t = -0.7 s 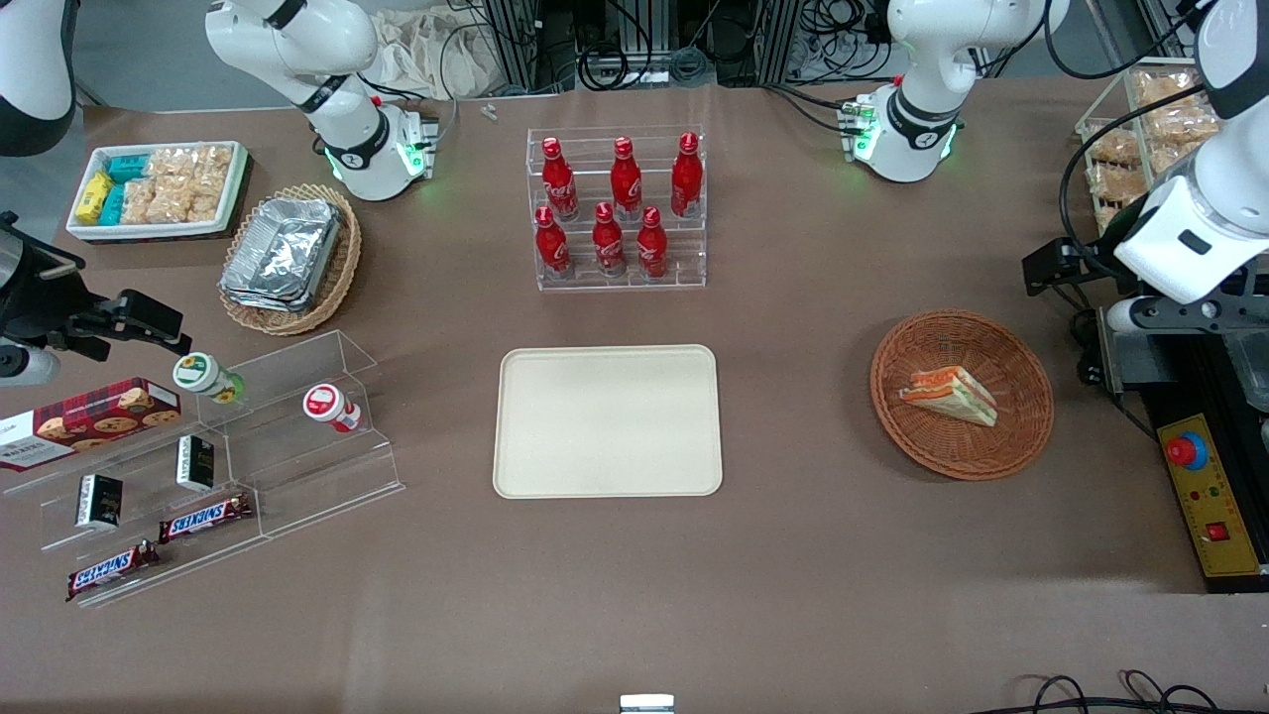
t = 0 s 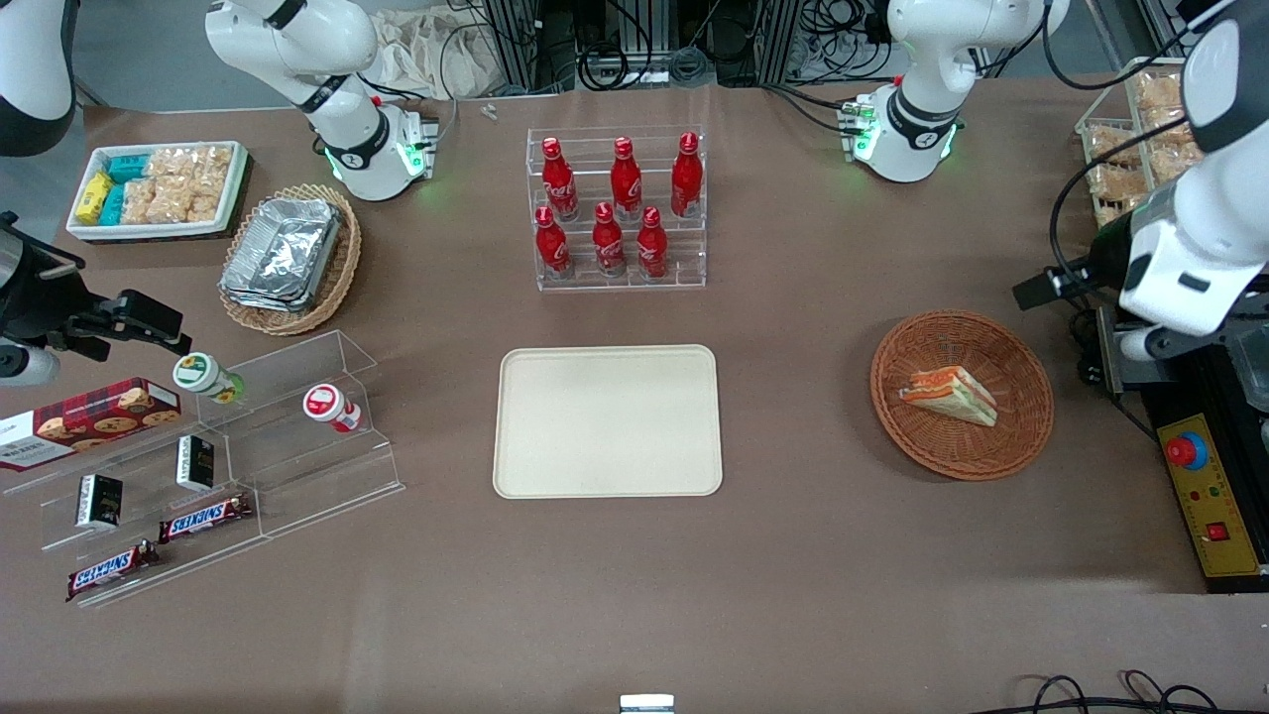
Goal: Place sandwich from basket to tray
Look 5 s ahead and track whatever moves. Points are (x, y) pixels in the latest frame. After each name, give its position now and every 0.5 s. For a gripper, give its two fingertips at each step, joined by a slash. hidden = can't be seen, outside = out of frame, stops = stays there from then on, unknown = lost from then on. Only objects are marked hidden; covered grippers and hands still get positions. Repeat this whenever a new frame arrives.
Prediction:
wrapped triangular sandwich: (950, 395) (950, 395) (950, 395) (950, 395) (965, 367) (909, 337) (825, 348) (768, 375) (712, 401) (696, 409) (696, 409)
right gripper: (1013, 288)/(1021, 307) (990, 352)/(990, 377) (973, 387)/(967, 416) (964, 384)/(956, 413) (976, 357)/(970, 385) (909, 319)/(912, 347) (815, 330)/(828, 354) (757, 371)/(777, 384) (699, 411)/(726, 414) (716, 429)/(749, 427) (785, 411)/(816, 412)

